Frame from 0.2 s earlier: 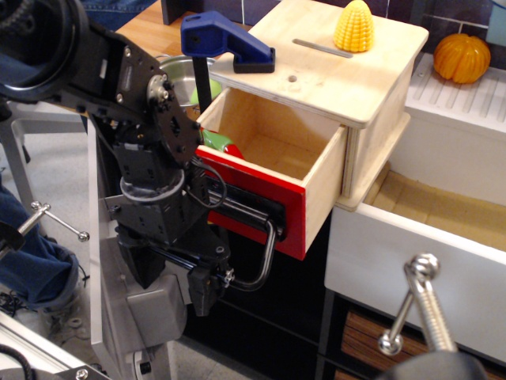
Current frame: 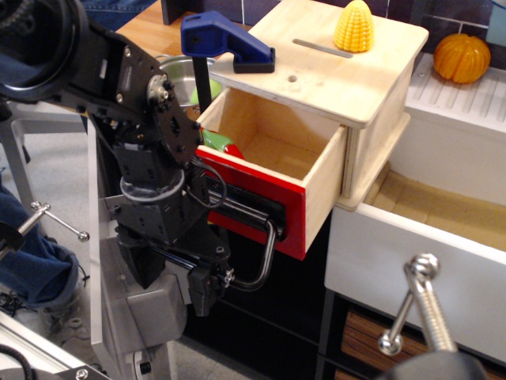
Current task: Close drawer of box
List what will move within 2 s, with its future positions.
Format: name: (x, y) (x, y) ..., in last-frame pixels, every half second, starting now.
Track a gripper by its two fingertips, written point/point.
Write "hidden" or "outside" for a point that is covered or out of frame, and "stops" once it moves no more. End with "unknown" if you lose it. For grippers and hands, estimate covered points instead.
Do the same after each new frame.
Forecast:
red-fronted wooden drawer: (260, 176) (260, 176) (260, 176) (265, 168) (274, 156)
black robot gripper: (145, 287)/(202, 315) (140, 284)/(197, 312) (149, 250)/(207, 275) (172, 198)/(230, 219) (195, 145)/(252, 161)

